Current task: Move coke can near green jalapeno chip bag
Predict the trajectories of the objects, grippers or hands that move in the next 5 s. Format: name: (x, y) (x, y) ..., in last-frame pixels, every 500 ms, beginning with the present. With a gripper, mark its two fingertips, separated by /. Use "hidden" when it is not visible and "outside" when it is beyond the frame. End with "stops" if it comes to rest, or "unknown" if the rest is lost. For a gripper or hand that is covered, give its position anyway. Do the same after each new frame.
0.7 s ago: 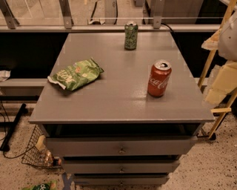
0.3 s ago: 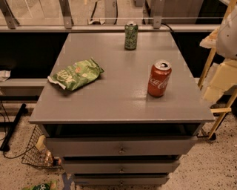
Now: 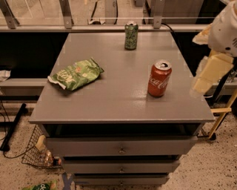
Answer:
red coke can: (159, 79) (159, 79) (159, 79) (159, 79) (157, 78) (154, 78) (150, 79) (140, 78) (116, 76) (94, 74) (85, 73)
robot gripper: (194, 95)/(193, 41) (178, 92)/(182, 44) (167, 91)/(173, 49) (160, 90)/(167, 55) (155, 86)/(160, 62) (151, 83)/(155, 67) (147, 83)/(151, 68) (138, 84)/(141, 68) (116, 83)/(118, 66) (96, 82)/(96, 64) (87, 80)/(87, 64)

